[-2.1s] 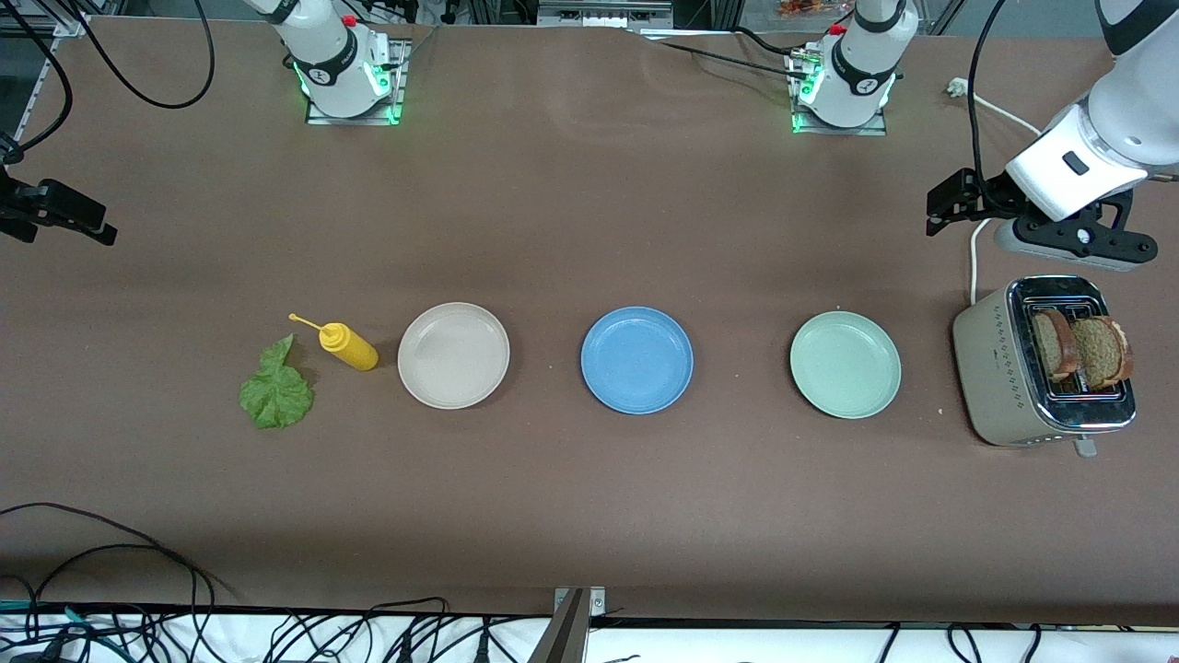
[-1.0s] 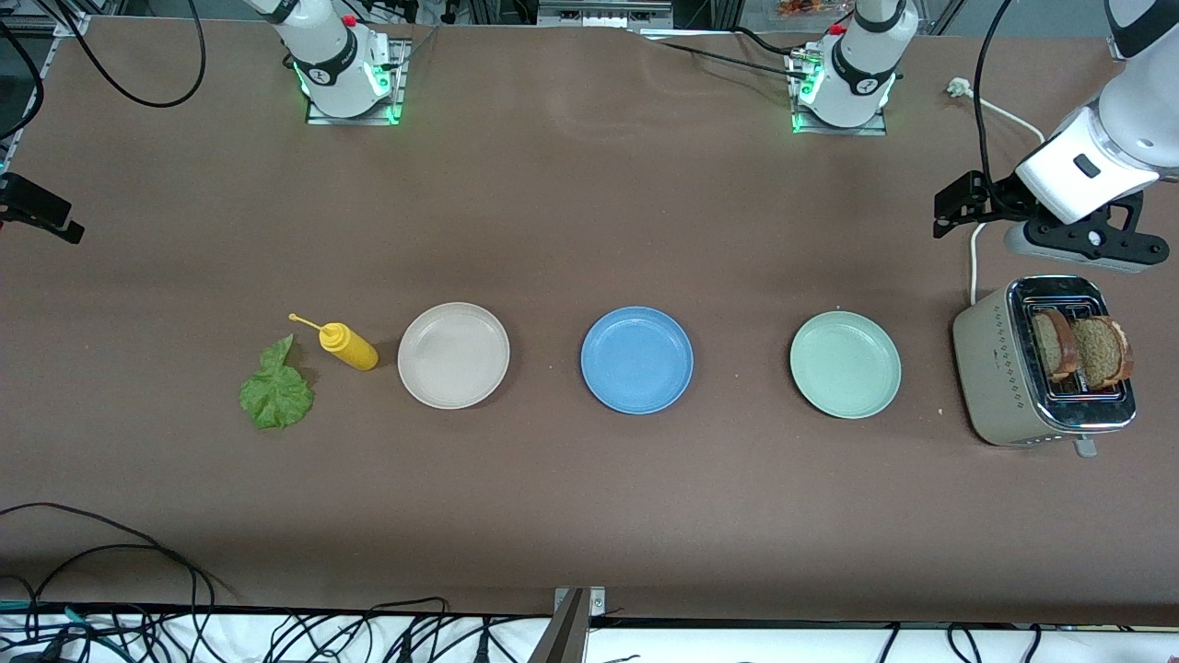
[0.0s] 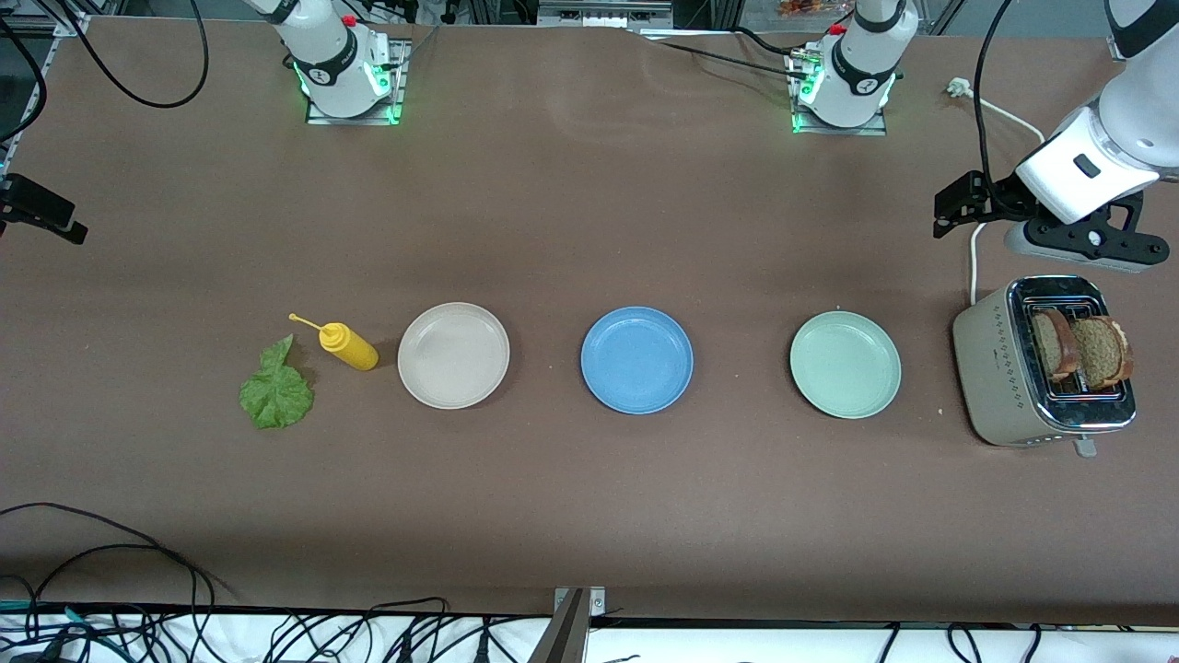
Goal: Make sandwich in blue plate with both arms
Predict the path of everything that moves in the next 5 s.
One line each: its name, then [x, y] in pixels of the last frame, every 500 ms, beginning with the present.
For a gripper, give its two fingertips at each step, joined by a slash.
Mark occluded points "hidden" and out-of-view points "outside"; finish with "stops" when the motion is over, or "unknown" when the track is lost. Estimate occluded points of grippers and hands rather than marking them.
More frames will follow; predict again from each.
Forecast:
robot's left gripper: [939, 230]/[1011, 244] [939, 230]/[1011, 244] [938, 230]/[1011, 244] [940, 230]/[1012, 244] [944, 231]/[1017, 244] [944, 232]/[1017, 244] [944, 232]/[1017, 244] [944, 232]/[1017, 244] [946, 233]/[1019, 245] [989, 273]/[1062, 278] [1043, 350]/[1115, 348]

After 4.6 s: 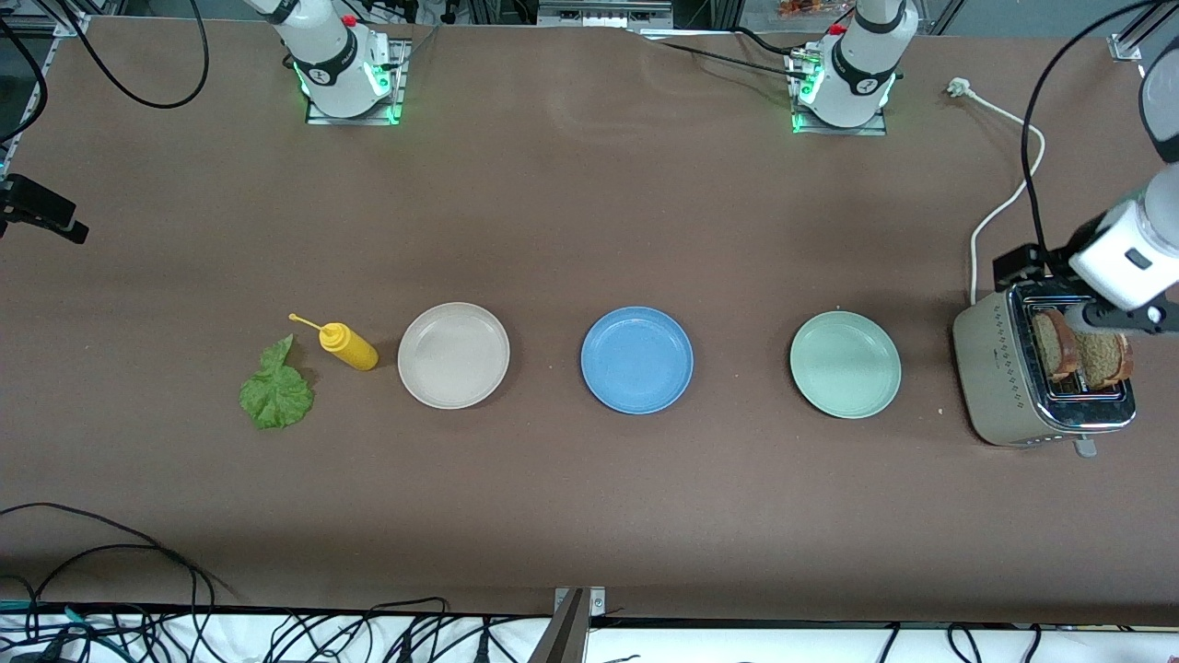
slice of bread: [1046, 346] [1046, 346] [1046, 346] [1046, 346] [1050, 344] [1059, 339] [1069, 327] [1025, 305] [882, 300] [743, 312] [658, 329]
robot's left gripper: [998, 284]/[1072, 287] [1048, 351]/[1119, 348] [1039, 358]/[1101, 354] [1024, 348]/[1054, 347] [1038, 346]/[1047, 345] [1062, 336]/[1068, 336] [1087, 317]/[1094, 317] [1047, 295]/[1054, 296] [896, 290]/[902, 292] [758, 308]/[762, 310] [672, 325]/[675, 327]

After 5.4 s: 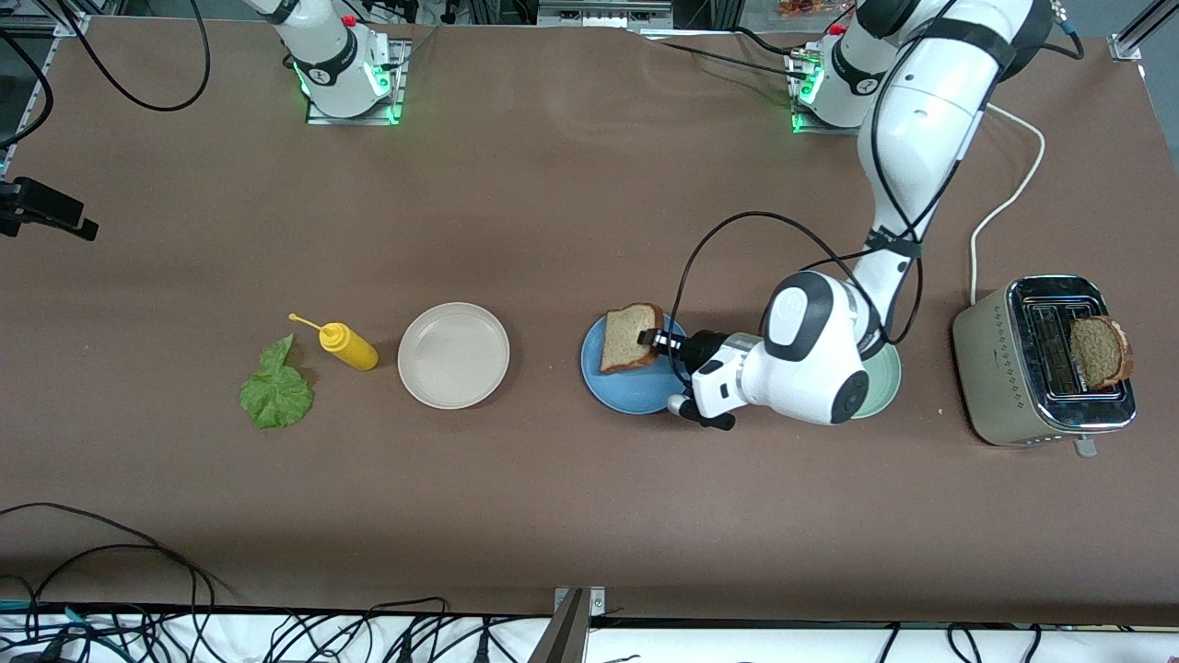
robot's left gripper: [640, 334]/[644, 336] [639, 339]/[646, 342] [685, 353]/[718, 371] [767, 368]/[813, 395] [868, 360]/[929, 388] [950, 286]/[1021, 312] [956, 237]/[1024, 260] [957, 206]/[1027, 226] [968, 211]/[1037, 228] stops
robot's right gripper: [19, 228]/[91, 233] [26, 231]/[98, 235] [51, 243]/[122, 244] [88, 272]/[156, 269] [132, 344]/[196, 336] [187, 396]/[243, 384] [213, 401]/[263, 388] [233, 394]/[279, 382] [244, 392]/[281, 380] [261, 386]/[264, 385] [241, 376]/[242, 375]

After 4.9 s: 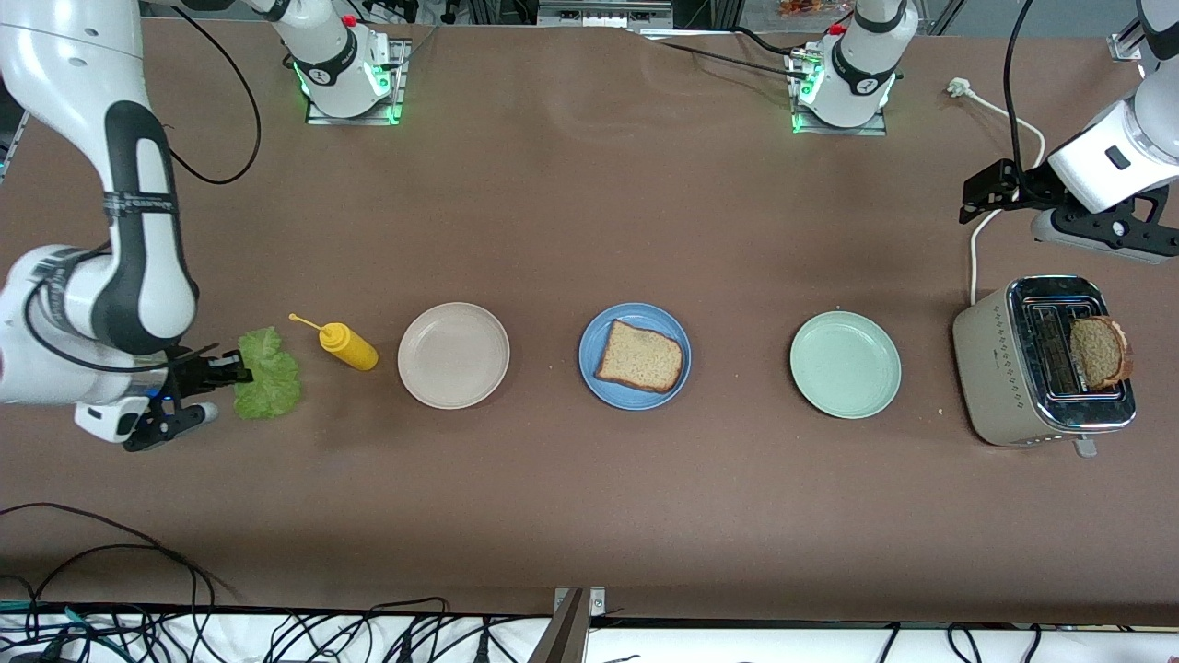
green lettuce leaf: [267, 376] [250, 356] [261, 336] [348, 330] [431, 345] [516, 367] [586, 379] [626, 378] [630, 371] [634, 365] [637, 361]
robot's right gripper: [245, 378]/[247, 377] [228, 356]/[229, 355] [232, 338]/[234, 337] [327, 332]/[329, 332] [412, 345]/[414, 345] [504, 371]/[506, 372] [574, 378]/[576, 379] [621, 365]/[623, 366] [626, 357]/[628, 358] stops

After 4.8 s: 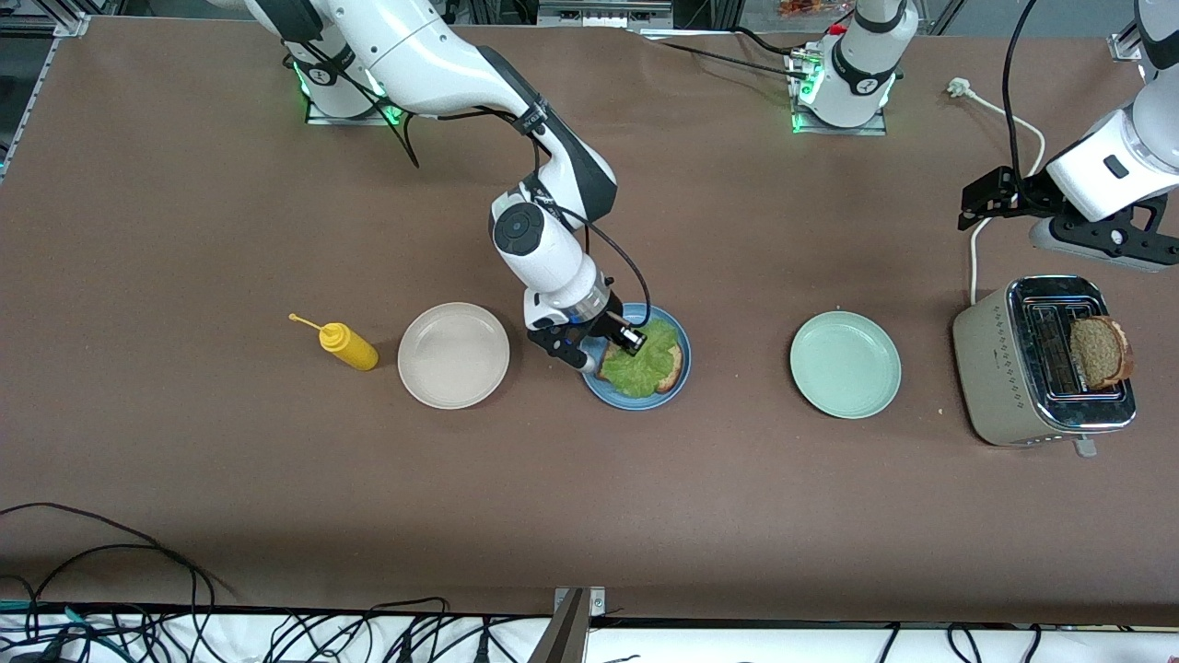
robot's right gripper: [632, 352]/[634, 353] [617, 350]/[630, 357] [581, 351]/[622, 367] [503, 352]/[552, 358] [397, 356]/[452, 352] [296, 355]/[353, 336] [252, 350]/[304, 317] [201, 346]/[241, 304] [201, 341]/[238, 300] [245, 349]/[261, 298] [277, 365]/[284, 314]

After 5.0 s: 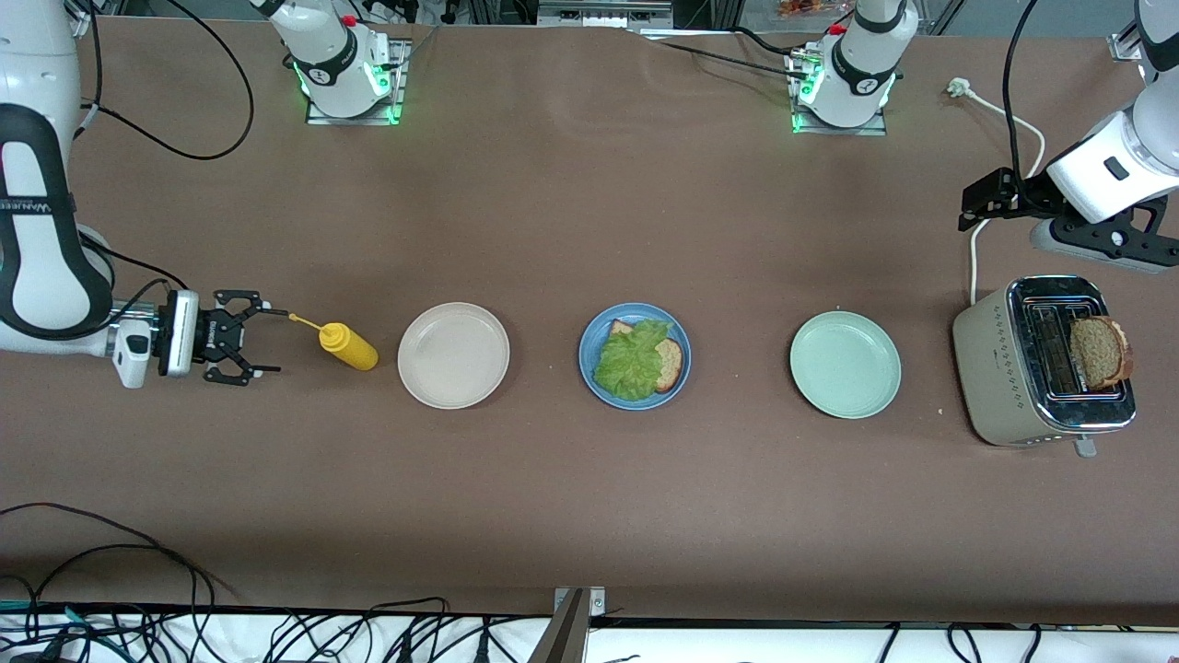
yellow mustard bottle: [346, 344] [346, 344] [346, 344] [346, 344] [346, 348] [342, 365] [363, 372] [393, 373] [456, 358] [518, 336] [546, 301]
robot's right gripper: [280, 367]/[286, 316] [309, 379]/[316, 332] [331, 377]/[336, 331] [362, 379]/[367, 333] [368, 373]/[371, 347] [362, 382]/[364, 359] [359, 377]/[362, 357] [376, 372]/[383, 353] [420, 354]/[430, 335] [457, 324]/[469, 306] [507, 292]/[518, 276]

